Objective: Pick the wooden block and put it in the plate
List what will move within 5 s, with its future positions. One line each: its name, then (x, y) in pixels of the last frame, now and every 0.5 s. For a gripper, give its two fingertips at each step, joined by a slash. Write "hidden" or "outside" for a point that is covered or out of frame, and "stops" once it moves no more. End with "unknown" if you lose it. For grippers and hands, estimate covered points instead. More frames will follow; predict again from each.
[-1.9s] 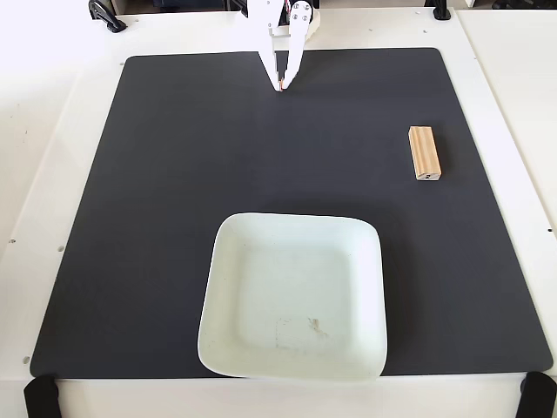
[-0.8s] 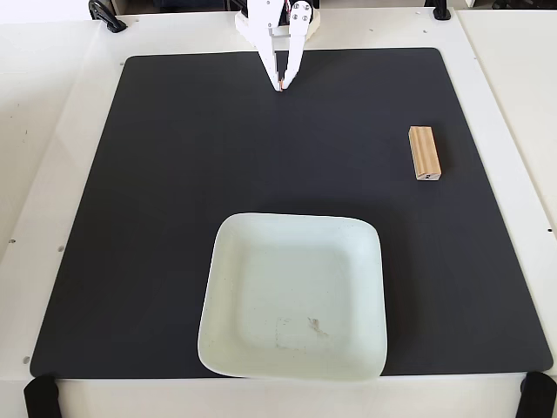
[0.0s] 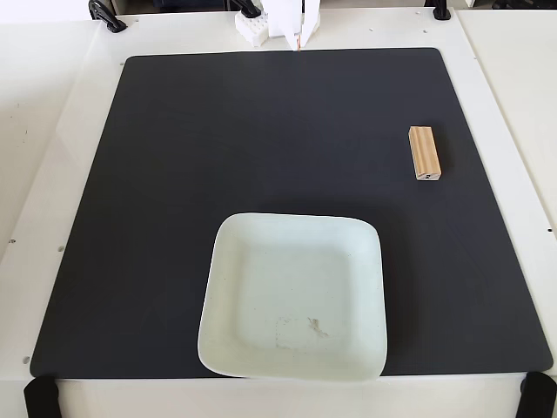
wooden block: (425, 153) (425, 153) (425, 153) (425, 153) (425, 153) (425, 153) (424, 154) (419, 155) (407, 154) (367, 142) (322, 147)
white robot gripper: (296, 50)/(301, 48) (340, 67)/(355, 65) (384, 84)/(409, 83) (400, 110)/(439, 106) (396, 142)/(452, 133) (391, 155)/(454, 146) (388, 154)/(447, 149) (394, 156)/(436, 152) (391, 155)/(420, 153) (350, 145)/(382, 142) (305, 150)/(340, 148)

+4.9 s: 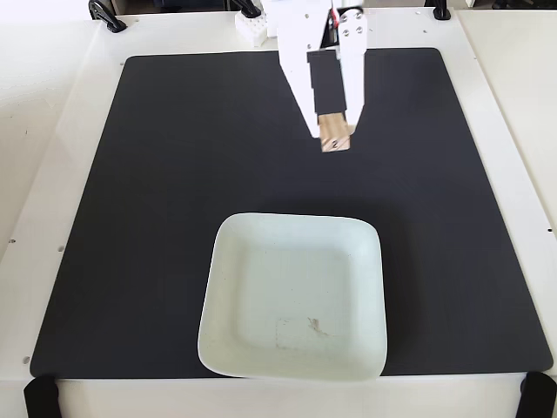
wooden block: (334, 132) (272, 204) (248, 262) (262, 275) (277, 282) (282, 296) (287, 307) stops
white robot gripper: (317, 137)/(352, 133) (258, 205)/(294, 207) (236, 260)/(272, 266) (248, 273)/(285, 278) (260, 275)/(303, 279) (262, 276)/(318, 278) (264, 277)/(322, 277) (264, 277)/(281, 276) (270, 229)/(277, 227) (280, 153)/(287, 150) (284, 104)/(291, 101)

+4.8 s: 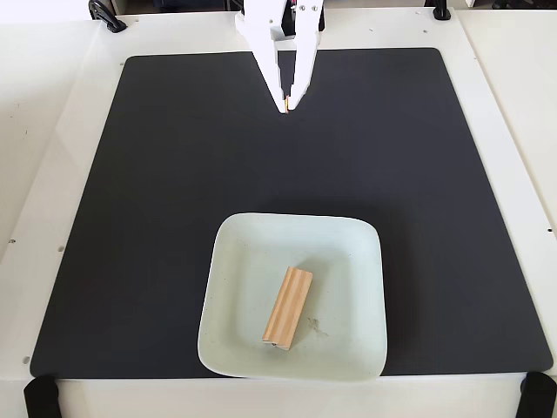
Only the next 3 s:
white robot gripper: (284, 112)/(291, 110) (285, 91)/(292, 89) stops

